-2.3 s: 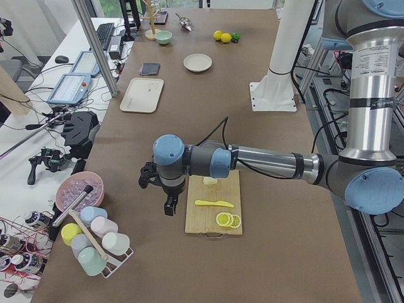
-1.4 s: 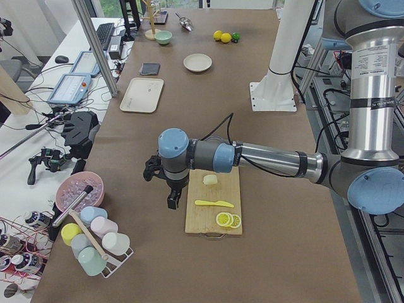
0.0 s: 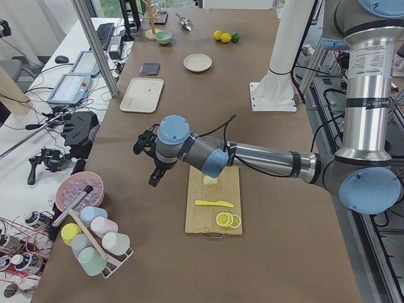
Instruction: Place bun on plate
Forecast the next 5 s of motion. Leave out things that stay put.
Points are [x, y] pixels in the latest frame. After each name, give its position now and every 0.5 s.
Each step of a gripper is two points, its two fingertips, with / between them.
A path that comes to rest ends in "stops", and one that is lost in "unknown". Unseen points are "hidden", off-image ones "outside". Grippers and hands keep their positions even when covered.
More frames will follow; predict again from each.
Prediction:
round cream plate: [198, 62] [198, 62] [198, 63] [199, 63] [199, 63] [199, 69] [198, 76] [200, 84] [202, 93] [203, 97] [203, 97]
robot's left gripper: [156, 182]/[168, 164] [157, 178]/[167, 159] [157, 177]/[168, 159] [158, 177]/[168, 159] [158, 177]/[168, 159] [158, 177]/[169, 159] [158, 177]/[168, 158] [158, 177]/[168, 158] [158, 177]/[168, 158] [161, 176]/[169, 157] [173, 173]/[178, 155]
robot's right gripper: [198, 8]/[196, 4] [197, 29]/[197, 25] [197, 54]/[197, 49] [199, 57]/[199, 54] [201, 59]/[201, 59] [201, 60]/[201, 59] [200, 70]/[200, 70] [203, 83]/[203, 83] [206, 88]/[207, 87] [201, 83]/[204, 79] [194, 63]/[197, 57]

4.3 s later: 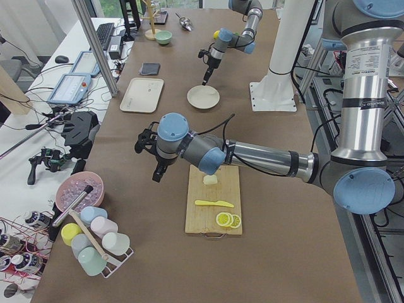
small pale bun: [210, 180] [210, 180] [210, 180] [210, 180] [210, 180] [205, 168] [199, 155] [194, 141] [198, 114] [202, 94] [201, 96]
robot's left gripper: [159, 178]/[168, 159] [166, 173]/[173, 155] [181, 175]/[186, 159] [202, 186]/[205, 169] [209, 187]/[212, 173] [210, 185]/[211, 178] [206, 169]/[207, 166] [192, 142]/[193, 138] [195, 108]/[195, 105] [203, 97]/[203, 90] [202, 97]/[202, 85]
robot's right gripper: [204, 87]/[206, 85] [198, 74]/[201, 69] [191, 50]/[194, 44] [191, 31]/[192, 26] [192, 26]/[193, 21] [192, 25]/[193, 19] [193, 20]/[193, 14] [198, 11]/[198, 6] [207, 11]/[206, 5] stops

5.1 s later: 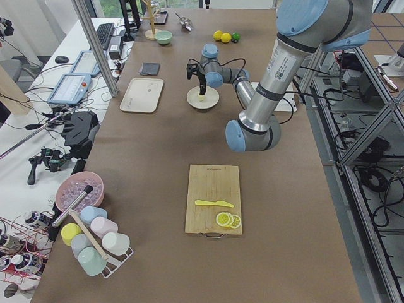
robot's left gripper: [201, 96]/[201, 84] [192, 108]/[193, 96] [170, 133]/[177, 121] [153, 174]/[166, 158] [176, 226]/[185, 204] [193, 237]/[198, 213] [194, 243]/[199, 219] stops

